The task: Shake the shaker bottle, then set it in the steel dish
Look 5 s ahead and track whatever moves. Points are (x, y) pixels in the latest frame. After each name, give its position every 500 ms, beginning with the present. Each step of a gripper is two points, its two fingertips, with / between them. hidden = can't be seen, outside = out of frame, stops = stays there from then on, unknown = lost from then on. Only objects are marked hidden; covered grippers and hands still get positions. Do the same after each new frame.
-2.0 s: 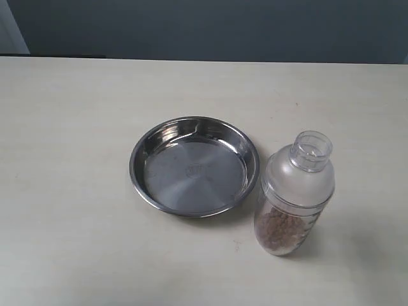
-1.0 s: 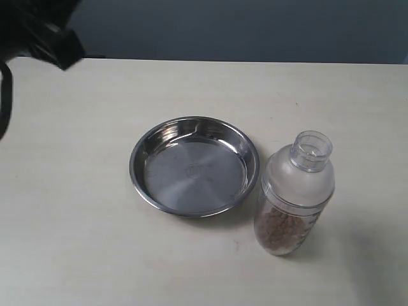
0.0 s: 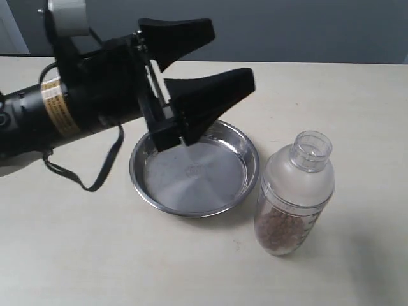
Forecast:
clear plastic shaker bottle: (294, 194) (294, 194) (293, 189) (293, 188) (293, 188) (295, 187) (299, 184) (307, 178) (301, 54) (246, 67) (175, 39)
robot's left gripper: (208, 17)/(243, 62) (307, 65)/(348, 116) (296, 122)/(329, 169) (296, 142)/(329, 190) (293, 159)/(327, 205) (291, 162)/(326, 205) (299, 165)/(332, 200) (303, 167)/(339, 204) outside/(351, 41) (220, 105)/(263, 128) (158, 57)/(207, 75)

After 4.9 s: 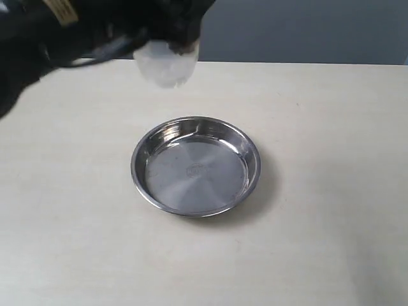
clear plastic shaker bottle: (175, 22) (178, 77) (192, 47) (200, 91) (187, 78) (216, 65) (190, 28) (188, 121) (159, 88) (175, 102) (197, 105)
robot's left gripper: outside (163, 5)/(220, 29) (170, 47)/(221, 65) (188, 15)/(244, 41) (174, 49)/(226, 64) (197, 87)/(244, 112) outside (182, 78)/(229, 103) (146, 68)/(195, 82) (172, 91)/(218, 118) (200, 27)/(254, 56)

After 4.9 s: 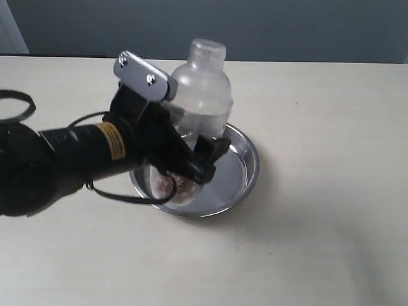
clear plastic shaker bottle: (193, 123) (214, 35) (203, 60) (199, 78) (202, 73) (205, 44) (188, 93) (193, 97) (203, 82) (204, 22) (191, 70)
robot's left gripper: (184, 103)/(229, 128) outside/(260, 21) (195, 22)/(249, 47) (191, 49)/(240, 71) (187, 106)/(229, 133) (191, 27)/(244, 52) (178, 22)/(230, 42) (178, 94)/(222, 120) (196, 44)/(246, 75) outside (174, 104)/(217, 124)

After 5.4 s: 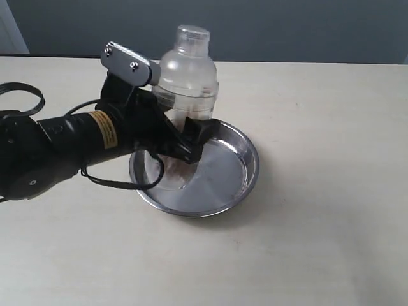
clear plastic shaker bottle: (181, 108) (200, 88) (201, 95) (200, 103) (198, 111) (195, 120) (198, 127) (197, 126) stops
robot's left gripper: (172, 92)/(214, 112) (186, 72)/(228, 92) (187, 73)/(228, 91) (186, 91)/(225, 107) (175, 101)/(214, 116) (178, 104)/(216, 120) (181, 102)/(227, 125) (182, 102)/(227, 125) (173, 81)/(220, 103) (170, 64)/(221, 85) (163, 33)/(211, 56)

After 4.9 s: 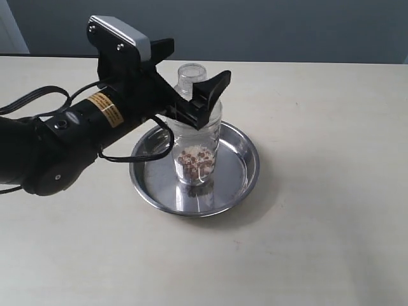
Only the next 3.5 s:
robot's left gripper: (162, 38)/(218, 63) (140, 13)/(140, 13) outside outside outside outside stops

